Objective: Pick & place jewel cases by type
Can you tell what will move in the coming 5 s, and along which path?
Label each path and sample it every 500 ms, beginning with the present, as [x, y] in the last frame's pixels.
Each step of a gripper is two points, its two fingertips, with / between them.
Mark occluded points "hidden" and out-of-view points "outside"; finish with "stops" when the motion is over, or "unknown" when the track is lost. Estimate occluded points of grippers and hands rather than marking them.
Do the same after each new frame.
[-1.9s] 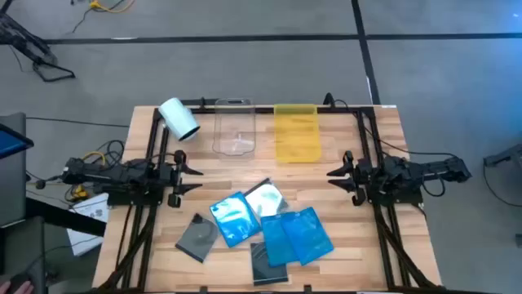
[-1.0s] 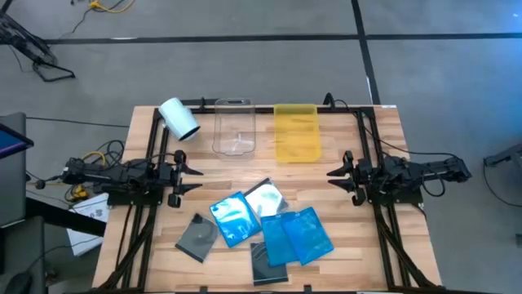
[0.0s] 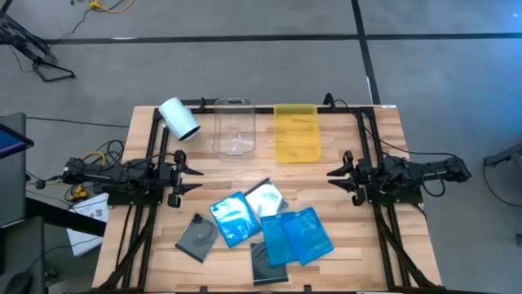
robot's left gripper: [204, 176]/[203, 185] [204, 172]/[203, 177] [201, 157]/[201, 159] [196, 148]/[197, 149] [185, 141]/[184, 146] [187, 144]/[184, 151] [212, 175]/[209, 183] [216, 211]/[216, 217] [216, 211]/[221, 216] [219, 199]/[222, 205] [210, 197]/[212, 204]
robot's right gripper: [328, 181]/[327, 176] [328, 181]/[327, 176] [330, 178]/[328, 173] [338, 161]/[336, 158] [351, 145]/[348, 141] [334, 144]/[333, 138] [311, 161]/[310, 156] [292, 198]/[291, 192] [284, 211]/[283, 206] [272, 241]/[271, 235] [246, 246]/[247, 241]

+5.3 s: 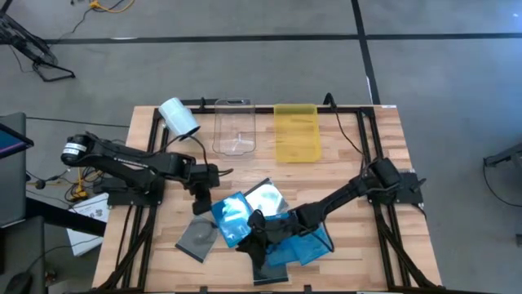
blue plastic disc case: [308, 236] [308, 236] [308, 236] [308, 236] [308, 236] [308, 236] [308, 236] [310, 236] [315, 235] stops
robot's left gripper: [211, 195]/[212, 203] [213, 201]/[215, 207] [216, 198]/[218, 204] [222, 202]/[224, 207] [220, 203]/[222, 208] [221, 203]/[223, 208] [222, 206]/[224, 211] stops
robot's right gripper: [237, 251]/[238, 246] [242, 250]/[244, 245] [253, 251]/[254, 245] [255, 248]/[256, 242] [259, 241]/[260, 235] [258, 245]/[259, 239] [258, 242]/[259, 236] [258, 249]/[259, 243] [254, 254]/[255, 248] [252, 252]/[253, 247] [253, 249]/[255, 243]

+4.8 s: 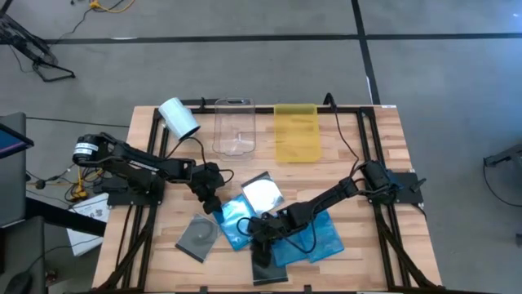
blue plastic disc case: [239, 221] [240, 221] [240, 219] [240, 217] [242, 211] [244, 212] [245, 212] [248, 213] stops
blue plastic disc case: [289, 238] [289, 237] [290, 236] [292, 234] [292, 234] [292, 234] [292, 234] [295, 235] [298, 235] stops
blue plastic disc case: [319, 234] [319, 234] [321, 234] [322, 234] [322, 234] [322, 234] [322, 234] [325, 234] [327, 234] stops
robot's left gripper: [221, 208]/[223, 212] [221, 209]/[223, 213] [220, 209]/[222, 214] [221, 209]/[222, 214] [221, 209]/[223, 213] [222, 208]/[224, 213] [226, 207]/[228, 211] [229, 208]/[231, 211] [231, 207]/[232, 211] stops
robot's right gripper: [252, 250]/[253, 244] [252, 245]/[254, 240] [255, 238]/[257, 233] [255, 234]/[258, 230] [260, 222]/[262, 217] [262, 224]/[263, 219] [263, 226]/[265, 221] [268, 228]/[269, 223] [267, 228]/[269, 223] [271, 224]/[273, 219] [272, 225]/[273, 220]

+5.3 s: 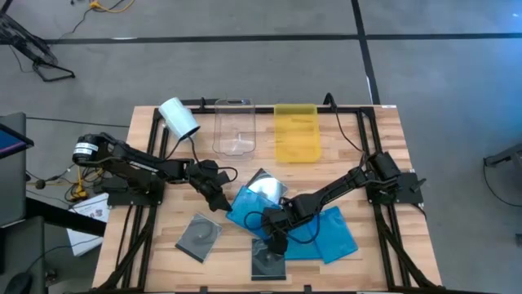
robot's left gripper: [233, 207]/[234, 211] [232, 211]/[233, 215] [230, 207]/[232, 210] [227, 206]/[229, 210] [225, 206]/[228, 210] [222, 198]/[226, 201] [229, 197]/[234, 202] [234, 201]/[238, 204] [236, 204]/[238, 206] [239, 201]/[239, 203] [239, 201]/[239, 202]

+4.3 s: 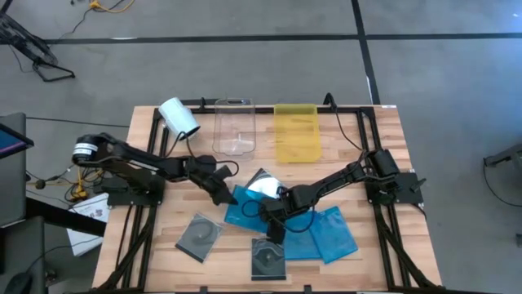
blue plastic disc case: [250, 209] [250, 209] [250, 209] [251, 201] [255, 182] [243, 153] [230, 130] [229, 122] [233, 118] [233, 119] [233, 123]
robot's left gripper: [238, 201]/[239, 203] [239, 201]/[239, 202] [239, 201]/[239, 202] [240, 199]/[241, 199] [240, 182]/[240, 182] [227, 154]/[227, 154] [217, 137]/[218, 137] [218, 128]/[220, 129] [227, 124]/[229, 125] [224, 127]/[226, 128] [223, 126]/[226, 128]
robot's right gripper: [272, 219]/[273, 214] [271, 219]/[273, 214] [274, 218]/[276, 213] [281, 206]/[283, 200] [290, 191]/[293, 186] [291, 185]/[295, 180] [289, 185]/[292, 180] stops

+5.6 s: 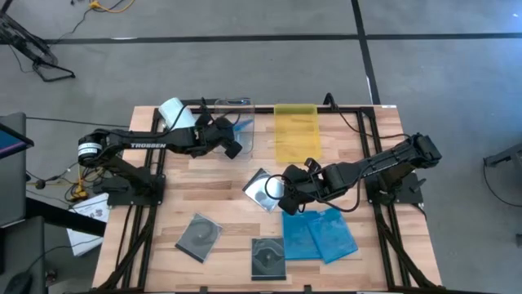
robot's left gripper: [227, 126]/[233, 132] [233, 134]/[239, 140] [236, 135]/[241, 142] [246, 153]/[248, 161] [234, 186]/[234, 193] [224, 205]/[224, 210] [232, 182]/[235, 186] [234, 188]/[236, 192] [231, 188]/[234, 193] [231, 188]/[234, 193] [226, 185]/[229, 190]
robot's right gripper: [285, 185]/[289, 180] [285, 185]/[289, 180] [285, 185]/[289, 180] [286, 193]/[289, 187] [280, 211]/[283, 208] [277, 216]/[280, 212] [277, 198]/[281, 196] [275, 191]/[279, 188] [286, 186]/[290, 183] [290, 186]/[294, 184] [288, 189]/[292, 187]

